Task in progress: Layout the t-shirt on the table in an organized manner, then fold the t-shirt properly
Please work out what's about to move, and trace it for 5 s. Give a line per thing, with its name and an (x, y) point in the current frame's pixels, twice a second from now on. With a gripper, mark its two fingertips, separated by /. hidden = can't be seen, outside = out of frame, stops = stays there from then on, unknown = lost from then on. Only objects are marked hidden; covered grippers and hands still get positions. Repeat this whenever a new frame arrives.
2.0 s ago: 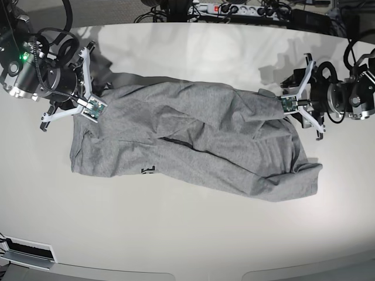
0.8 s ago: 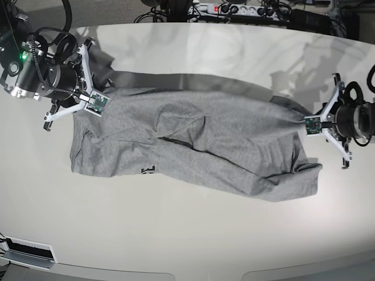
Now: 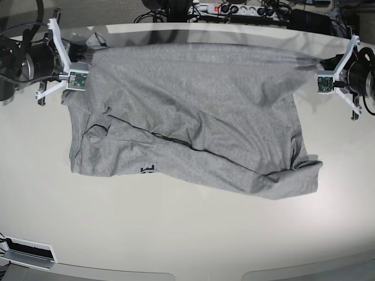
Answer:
grey t-shirt: (193, 115) (196, 124) (197, 128) (198, 130) (198, 131) (198, 131) (198, 131) (197, 128) (190, 116) (196, 102) (201, 87)
robot's left gripper: (330, 67)/(330, 65) (332, 77)/(332, 76) (331, 78)/(331, 77) (330, 78)/(330, 77) (327, 79)/(327, 78) (327, 79)/(327, 78) (327, 79)/(327, 78) (330, 83)/(330, 81) (339, 72)/(339, 71) (350, 30)/(350, 29) (355, 43)/(361, 18)
robot's right gripper: (83, 45)/(82, 48) (119, 79)/(117, 83) (126, 130)/(112, 146) (152, 107)/(139, 128) (160, 113)/(142, 127) (162, 124)/(141, 134) (150, 114)/(148, 115) (133, 111)/(132, 113) (90, 44)/(89, 47) (81, 4)/(81, 6) (80, 15)/(71, 39)

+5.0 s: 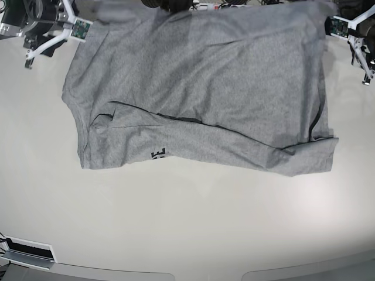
grey t-shirt: (201, 87) (201, 90) (201, 90) (200, 91) (200, 92) (199, 91) (192, 99) stops
robot's left gripper: (355, 43)/(361, 18) (342, 92)/(341, 65) (337, 128)/(330, 105) (337, 131)/(330, 108) (338, 132)/(331, 109) (338, 132)/(331, 109) (340, 132)/(333, 109) (342, 137)/(333, 114) (338, 130)/(332, 112) (325, 107)/(325, 107) (319, 114)/(319, 114)
robot's right gripper: (80, 15)/(71, 39) (111, 91)/(96, 116) (136, 116)/(122, 134) (129, 117)/(120, 126) (126, 140)/(125, 142) (133, 152)/(132, 154) (122, 224)/(100, 236) (147, 170)/(128, 186) (133, 146)/(121, 154) (131, 138)/(128, 141) (124, 117)/(123, 118)

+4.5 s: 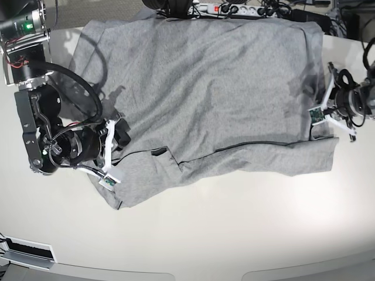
grey t-shirt: (192, 99) (193, 99) (194, 99) (195, 100) (194, 100) (191, 99) (188, 95) (185, 94) stops
robot's left gripper: (325, 107)/(325, 107) (319, 114)/(319, 114) (326, 144)/(326, 143) (308, 110)/(308, 110) (300, 105)/(300, 104) (300, 98)/(300, 98) (306, 81)/(306, 81) (312, 83)/(312, 83) (313, 103)/(310, 95) (317, 115)/(310, 98) (313, 114)/(306, 98)
robot's right gripper: (131, 138)/(128, 141) (124, 117)/(123, 118) (116, 113)/(115, 114) (118, 113)/(117, 114) (105, 96)/(104, 97) (100, 76)/(99, 76) (98, 63)/(98, 64) (92, 54)/(91, 55) (97, 110)/(85, 122) (99, 129)/(80, 138) (106, 138)/(90, 142)

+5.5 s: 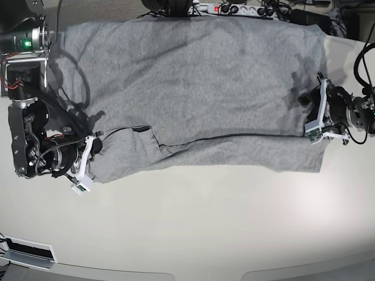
robot's left gripper: (313, 114)/(306, 98) (313, 114)/(306, 98) (314, 114)/(307, 98) (314, 114)/(307, 98) (314, 114)/(307, 98) (314, 109)/(314, 109) (326, 130)/(326, 130) (321, 136)/(321, 136) (304, 109)/(304, 109) (302, 81)/(302, 81) (301, 71)/(301, 71)
robot's right gripper: (100, 145)/(99, 146) (113, 150)/(106, 153) (106, 144)/(105, 145) (116, 154)/(115, 154) (118, 240)/(110, 241) (110, 218)/(101, 222) (131, 151)/(130, 151) (122, 112)/(122, 112) (109, 107)/(109, 108) (107, 84)/(107, 85) (106, 72)/(105, 72)

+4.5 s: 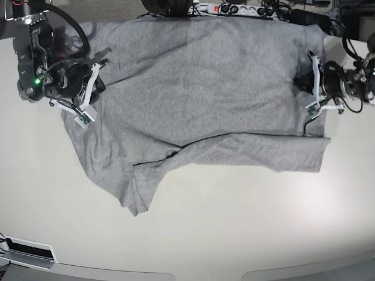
grey t-shirt: (183, 98) (182, 96) (180, 93) (178, 91) (178, 91) (178, 91) (191, 94) (191, 94) (191, 95) (195, 96) (198, 98)
robot's left gripper: (302, 81)/(302, 81) (301, 71)/(301, 71) (314, 60)/(313, 60) (303, 89)/(303, 88) (331, 137)/(317, 128) (315, 132)/(314, 131) (325, 166)/(324, 166) (326, 163)/(325, 163) (331, 164)/(331, 164) (338, 178)/(337, 178) (345, 181)/(341, 181)
robot's right gripper: (107, 84)/(107, 85) (106, 72)/(105, 72) (94, 60)/(94, 61) (96, 61)/(96, 62) (100, 72)/(89, 81) (101, 72)/(90, 81) (101, 73)/(91, 82) (101, 72)/(91, 82) (101, 72)/(91, 82) (101, 72)/(91, 82) (104, 78)/(93, 86)

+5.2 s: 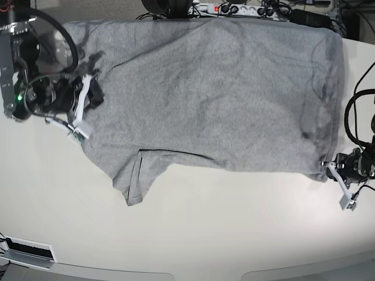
grey t-shirt: (198, 98) (198, 98) (198, 99) (199, 101) (199, 102) (199, 102) (199, 102) (199, 103) (200, 109) stops
robot's left gripper: (335, 170)/(334, 170) (304, 123)/(304, 123) (291, 123)/(291, 123) (303, 155)/(303, 155) (285, 157)/(285, 157) (286, 107)/(286, 107) (282, 81)/(282, 81) (274, 93)/(273, 92) (289, 128)/(288, 128) (288, 151)/(288, 151) (302, 112)/(302, 111)
robot's right gripper: (103, 99)/(102, 100) (103, 107)/(102, 107) (99, 111)/(98, 111) (89, 148)/(88, 148) (108, 142)/(108, 142) (106, 100)/(105, 101) (98, 76)/(97, 77) (97, 90)/(96, 91) (88, 109)/(87, 110) (78, 137)/(78, 138) (109, 99)/(108, 99)

